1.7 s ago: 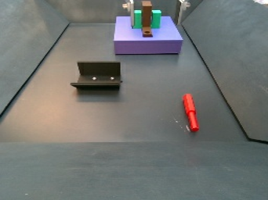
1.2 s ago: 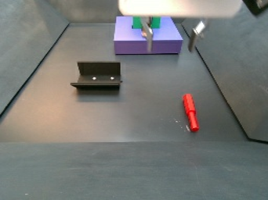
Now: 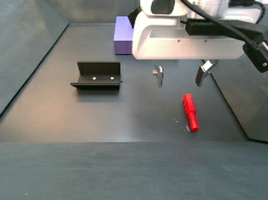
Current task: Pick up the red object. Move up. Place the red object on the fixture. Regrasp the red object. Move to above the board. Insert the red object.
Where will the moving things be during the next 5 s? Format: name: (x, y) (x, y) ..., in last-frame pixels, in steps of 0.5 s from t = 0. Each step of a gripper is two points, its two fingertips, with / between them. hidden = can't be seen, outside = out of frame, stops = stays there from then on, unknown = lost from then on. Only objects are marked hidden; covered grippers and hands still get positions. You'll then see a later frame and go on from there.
gripper: (159, 84)/(195, 84) (165, 88)/(200, 88) (167, 91)/(201, 90) (167, 91)/(201, 92) (167, 92)/(201, 94) (167, 96)/(200, 98) (167, 98)/(200, 100) (168, 99)/(201, 101) (169, 101)/(202, 102) (178, 101)/(193, 101) (181, 101)/(196, 101)

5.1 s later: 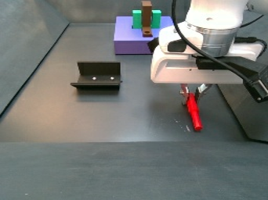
red stepped peg: (194, 111) (193, 110) (192, 101) (187, 87) (162, 72) (143, 60) (128, 47) (114, 42) (100, 49) (92, 55) (92, 60)
gripper: (181, 101)/(196, 101) (181, 100)/(196, 101) (184, 87)/(200, 88) (173, 76)/(188, 78) (153, 64)/(166, 65) (135, 53)/(148, 54) (120, 38)/(134, 39) (107, 30)/(121, 31) (92, 38)/(106, 39) (81, 40)/(95, 40) (82, 46)/(96, 47)

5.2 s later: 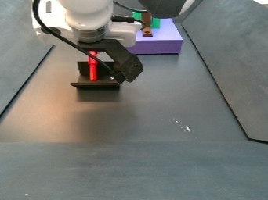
gripper: (84, 50)/(98, 50) (86, 53)/(99, 54) (87, 54)/(101, 55) (79, 53)/(109, 54) (69, 40)/(102, 43) (67, 43)/(100, 48) (65, 46)/(98, 51) (69, 45)/(101, 48) (71, 44)/(104, 45) (78, 51)/(109, 52) (79, 57)/(109, 56)

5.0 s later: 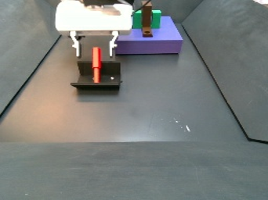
red stepped peg: (96, 65) (96, 65) (97, 63) (97, 62) (97, 61) (93, 48) hidden hidden hidden hidden hidden
gripper: (79, 57)/(109, 56) (80, 60)/(109, 59) (89, 59)/(102, 59) (89, 57)/(103, 56) (89, 56)/(103, 56) (86, 44)/(99, 43) outside outside outside outside outside

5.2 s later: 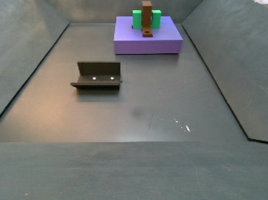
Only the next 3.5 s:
red stepped peg: hidden hidden (147, 11) (148, 15) (149, 19) (149, 24) (148, 28) (147, 30)
gripper: outside outside (140, 1)/(152, 2) (141, 6)/(153, 7) (142, 12)/(154, 13) (142, 18)/(153, 19) (141, 19)/(152, 20) (140, 23)/(151, 23)

